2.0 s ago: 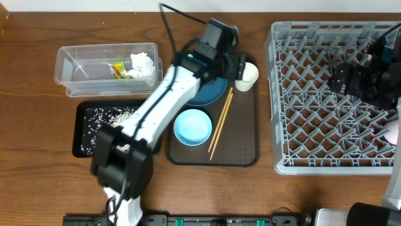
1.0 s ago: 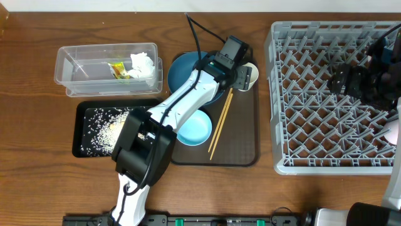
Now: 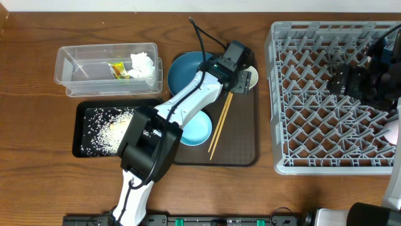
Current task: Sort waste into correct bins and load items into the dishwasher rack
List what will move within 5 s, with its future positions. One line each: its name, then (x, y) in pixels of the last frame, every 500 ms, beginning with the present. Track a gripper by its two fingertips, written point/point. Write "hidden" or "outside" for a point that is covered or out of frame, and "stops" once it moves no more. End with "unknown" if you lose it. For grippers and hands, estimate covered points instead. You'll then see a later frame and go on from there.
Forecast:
white cup: (247, 78) (247, 81) (248, 83) (239, 81) (224, 74) (212, 75) (221, 101) (226, 95) (230, 88) (236, 86) (237, 83)
robot's left gripper: (226, 79)/(246, 82) (230, 81)/(241, 83) (235, 83)/(240, 84) (238, 89)/(239, 90) (223, 84)/(224, 84) (202, 81)/(202, 81) (209, 105)/(209, 105) (215, 99)/(216, 99) (220, 90)/(220, 90) (225, 92)/(226, 92) (228, 88)/(228, 88)
robot's right gripper: (328, 84)/(362, 96) (328, 84)/(362, 96) (328, 84)/(362, 96) (328, 85)/(362, 96) (328, 83)/(363, 95) (310, 83)/(341, 90) (272, 114)/(292, 112) (251, 120)/(261, 111) (237, 107)/(243, 92) (228, 99)/(230, 80) (227, 100)/(227, 82)

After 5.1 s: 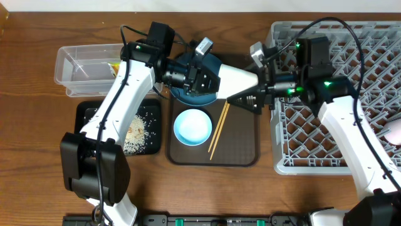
white cup: (237, 82) (237, 82) (237, 83) (248, 87) (300, 78) (380, 85) (391, 97) (387, 110) (383, 115) (379, 114) (379, 114)
robot's left gripper: (228, 88)/(228, 88) (228, 88)/(228, 88) (228, 88)/(228, 88) (196, 105)/(202, 104) (125, 102)/(144, 98) (112, 105)/(131, 98) (112, 106)/(131, 99) (112, 106)/(131, 99) (111, 107)/(132, 99) (108, 109)/(136, 99) (121, 117)/(147, 107)
robot's right gripper: (229, 99)/(230, 81) (238, 94)/(237, 78) (239, 92)/(238, 79) (243, 100)/(250, 93) (306, 73)/(324, 74) (380, 81)/outside (392, 94)/outside (383, 105)/(400, 116) (376, 103)/outside (366, 95)/(393, 117) (323, 67)/(355, 78)

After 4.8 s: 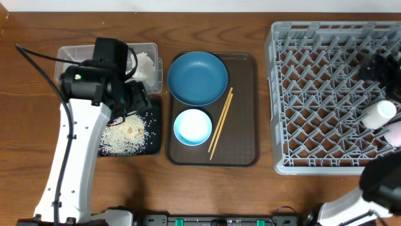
small light blue bowl: (192, 127) (192, 127) (194, 127) (196, 127) (205, 116) (255, 59) (348, 12) (358, 34) (343, 43) (328, 51) (319, 56)
robot's left gripper: (117, 113)/(144, 103) (120, 118)/(146, 109) (91, 130)/(116, 115) (81, 135)/(105, 118) stops
robot's right gripper: (355, 73)/(384, 91) (266, 74)/(296, 73) (216, 108)/(241, 101) (208, 126)/(220, 122) (216, 123)/(216, 123) (275, 51)/(275, 51) (366, 20)/(366, 20) (363, 40)/(363, 40) (354, 50)/(354, 50) (335, 63)/(335, 63) (297, 56)/(317, 57)

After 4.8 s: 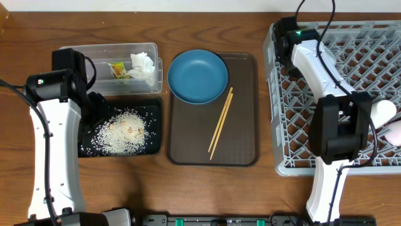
dark blue plate: (197, 77) (197, 77) (197, 77) (198, 76) (241, 36) hidden hidden hidden hidden hidden (395, 43)
robot's right gripper: (310, 71)/(322, 70) (251, 44)/(272, 43) (218, 73)/(230, 72) (225, 78)/(225, 78) (270, 31)/(270, 31) outside outside outside outside outside outside

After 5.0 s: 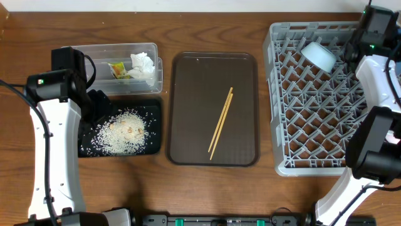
wooden chopstick: (221, 127) (221, 127) (221, 127) (221, 127) (221, 127) (221, 127) (223, 127) (230, 128) (235, 127) (244, 118) (268, 104)
robot's left gripper: (81, 132)/(106, 114) (81, 132)/(106, 114) (82, 131)/(107, 113) (116, 111)/(144, 103) (128, 123)/(158, 119) (103, 132)/(134, 122) (92, 135)/(124, 122) stops
robot's right gripper: outside (378, 49)/outside (346, 40)/(387, 39) (286, 66)/(316, 67) (248, 99)/(266, 97) (219, 114)/(230, 112) (220, 125)/(226, 125) (227, 127)/(233, 128) (233, 128)/(235, 128) (241, 129)/(241, 129) (275, 89)/(275, 89)

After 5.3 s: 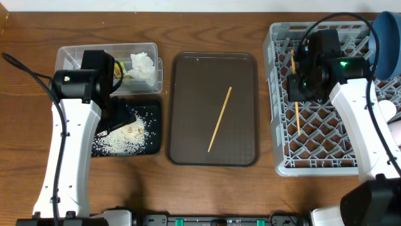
wooden chopstick: (296, 92) (287, 109) hidden hidden hidden hidden hidden hidden hidden hidden hidden
wooden chopstick: (220, 120) (220, 120) (220, 120) (220, 120) (220, 120) (220, 120) (232, 122) (273, 100) (289, 102) (286, 110) (287, 114)
robot's right gripper: (294, 93)/(294, 93) (286, 107)/(286, 107) (282, 109)/(290, 108) (265, 76)/(278, 74) (215, 103)/(227, 101) (219, 115)/(225, 114) (234, 117)/(234, 117) (268, 80)/(268, 80) (288, 95)/(288, 95) (282, 104)/(284, 104) (282, 102)/(291, 102)

